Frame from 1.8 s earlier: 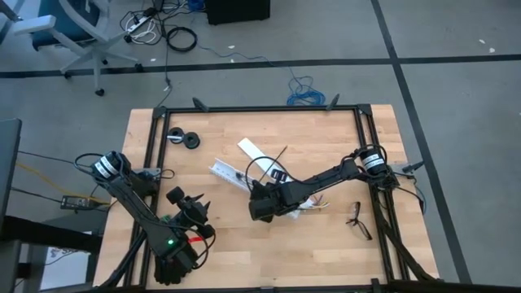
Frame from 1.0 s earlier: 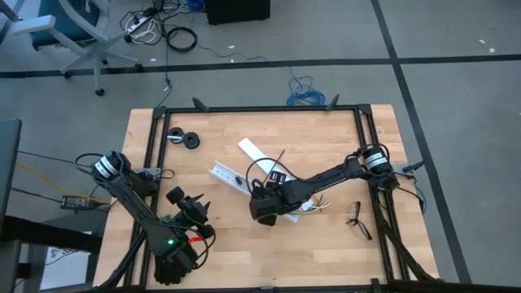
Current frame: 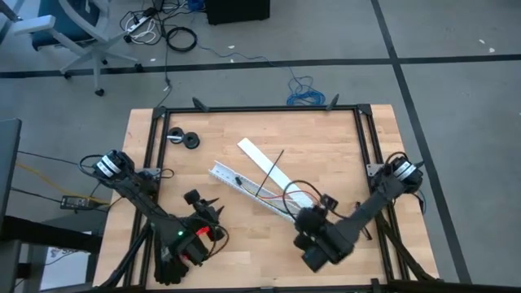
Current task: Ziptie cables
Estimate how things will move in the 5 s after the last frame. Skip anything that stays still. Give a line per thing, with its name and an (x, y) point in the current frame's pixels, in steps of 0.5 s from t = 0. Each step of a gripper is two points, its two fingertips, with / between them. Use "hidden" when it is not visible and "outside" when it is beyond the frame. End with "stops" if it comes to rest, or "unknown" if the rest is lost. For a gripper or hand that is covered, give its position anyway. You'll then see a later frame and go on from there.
multicolored cable bundle: (281, 199) (281, 199) (281, 199) (281, 199) (281, 202) (281, 204) (281, 207) (283, 210) (285, 213) stops
black zip tie: (269, 173) (269, 173) (269, 173) (269, 173) (271, 173) (272, 173) (274, 174) (278, 175) (281, 178) stops
robot's left gripper: (219, 198)/(223, 206) (249, 205)/(250, 214) (258, 169)/(257, 179) (253, 160)/(253, 169) stops
robot's right gripper: (304, 214)/(308, 209) (317, 222)/(321, 217) (321, 186)/(325, 182) (317, 184)/(319, 180) (311, 197)/(312, 192) (310, 209)/(310, 205) (309, 213)/(309, 209) (310, 225)/(308, 223) (313, 235)/(313, 232) (308, 219)/(309, 215) (309, 228)/(309, 224)

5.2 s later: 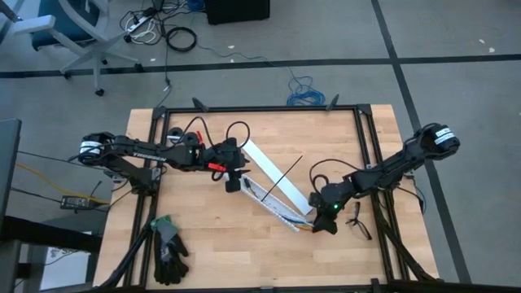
multicolored cable bundle: (287, 214) (287, 213) (287, 212) (287, 212) (287, 212) (287, 212) (288, 212) (289, 203) (288, 199) (286, 200) (285, 202)
black zip tie: (282, 178) (281, 177) (281, 176) (281, 176) (281, 176) (281, 176) (280, 176) (278, 171) (274, 169) (271, 170) (269, 172)
robot's left gripper: (249, 162)/(250, 170) (245, 155)/(247, 164) (243, 153)/(244, 161) (240, 167)/(239, 175) (240, 166)/(239, 175) (241, 170)/(240, 178) (245, 178)/(242, 186) (246, 181)/(242, 189) (248, 184)/(247, 185) (246, 194)/(246, 194) (243, 192)/(243, 192)
robot's right gripper: (312, 232)/(312, 229) (321, 231)/(322, 227) (313, 208)/(315, 203) (291, 193)/(292, 188) (275, 196)/(276, 190) (278, 202)/(279, 197) (283, 202)/(283, 201) (284, 194)/(284, 194) (282, 192)/(282, 192) (279, 194)/(279, 194) (278, 194)/(278, 194)

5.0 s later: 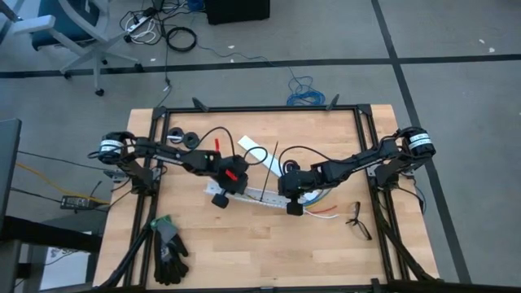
white slotted cable duct: (256, 195) (253, 194) (250, 191) (247, 188) (247, 188) (247, 188) (248, 189) (249, 191) stops
black zip tie: (269, 172) (269, 171) (266, 168) (262, 164) stops
robot's left gripper: (243, 192)/(243, 192) (241, 191)/(241, 191) (232, 188)/(232, 188) (232, 187)/(232, 187) (232, 187)/(232, 187) (234, 187)/(234, 187) (233, 187)/(233, 187) (228, 188)/(228, 188) (236, 187)/(235, 189) (238, 191)/(236, 197) (244, 188)/(242, 194)
robot's right gripper: (278, 194)/(278, 194) (277, 194)/(277, 194) (283, 195)/(283, 195) (277, 189)/(277, 189) (277, 188)/(277, 182) (284, 189)/(284, 185) (286, 188)/(286, 188) stops

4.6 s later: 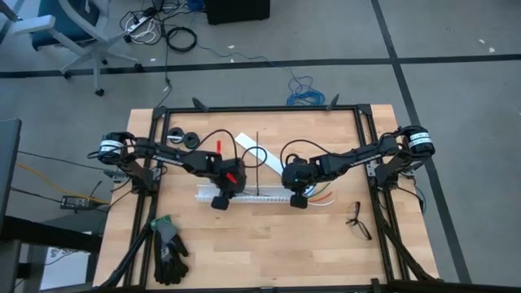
multicolored cable bundle: (282, 196) (281, 196) (281, 196) (277, 195) (269, 193) (267, 192) (266, 192) (266, 192) (265, 193) (263, 193) (256, 193)
black zip tie: (257, 164) (260, 165) (264, 165) (258, 166) (244, 166) (243, 164) (242, 163) (241, 164) (240, 165) (238, 165) (231, 164)
robot's left gripper: (239, 191)/(237, 197) (242, 189)/(240, 194) (239, 187)/(237, 192) (231, 189)/(231, 189) (226, 188)/(226, 188) (218, 185)/(218, 185) (209, 184)/(209, 184) (209, 183)/(209, 183) (229, 186)/(229, 186) (228, 188)/(228, 188) (217, 187)/(217, 187)

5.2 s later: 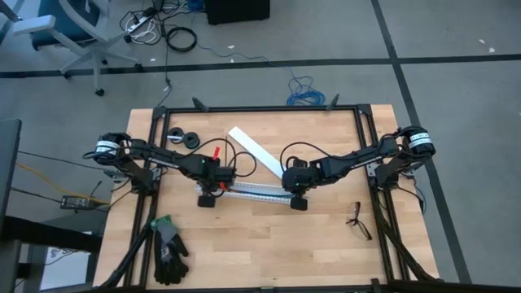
flat white duct cover: (266, 158) (266, 158) (266, 158) (266, 157) (265, 156) (265, 156) (265, 156) (265, 156) (265, 156) (265, 156) (255, 144)
black zip tie: (226, 164) (226, 165) (225, 166) (229, 164) (227, 164) (227, 164) (227, 164) (227, 164) (227, 164) (227, 164) (221, 176)
robot's left gripper: (213, 186)/(213, 186) (215, 188)/(215, 190) (217, 188)/(217, 193) (228, 179)/(227, 185) (226, 167)/(226, 173) (225, 166)/(225, 172) (214, 169)/(214, 174) (213, 174)/(214, 178) (205, 169)/(206, 171) (205, 176)/(205, 176) (202, 197)/(202, 197)
robot's right gripper: (288, 189)/(288, 189) (288, 189)/(288, 189) (288, 189)/(288, 189) (288, 189)/(288, 189) (285, 189)/(285, 185) (284, 188)/(284, 181) (294, 200)/(295, 197) (312, 215)/(312, 215) (297, 224)/(297, 224) (284, 211)/(284, 211) (280, 192)/(280, 192)

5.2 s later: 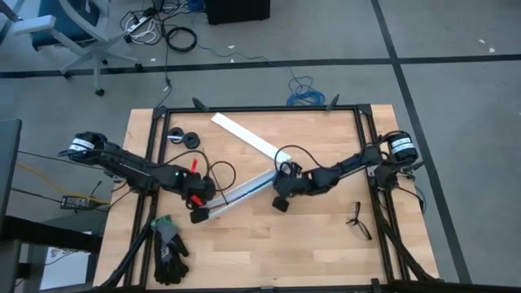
white slotted cable duct: (242, 193) (243, 193) (251, 195) (257, 199) (263, 204) (269, 208) (273, 207) stops
flat white duct cover: (251, 138) (235, 134) (233, 133) (224, 135) (216, 136) (208, 138) stops
multicolored cable bundle: (245, 193) (247, 191) (254, 194) (258, 197) (261, 200) (265, 203) stops
black zip tie: (217, 182) (217, 188) (229, 190) (239, 203) (249, 215) (259, 228) (260, 229) (261, 218) (265, 231) (263, 231) (261, 230)
robot's left gripper: (206, 205)/(206, 205) (224, 211)/(224, 211) (239, 204)/(239, 204) (225, 204)/(225, 204) (244, 217)/(244, 217) (271, 223)/(271, 223) (276, 221)/(276, 221) (280, 196)/(280, 196) (255, 127)/(255, 127) (243, 120)/(243, 120) (223, 122)/(223, 122)
robot's right gripper: (274, 185)/(274, 185) (262, 174)/(262, 174) (266, 169)/(266, 169) (276, 177)/(276, 177) (265, 173)/(265, 173) (259, 188)/(259, 188) (274, 181)/(274, 181) (297, 172)/(297, 172) (303, 178)/(303, 178) (294, 163)/(294, 163) (265, 146)/(265, 146)

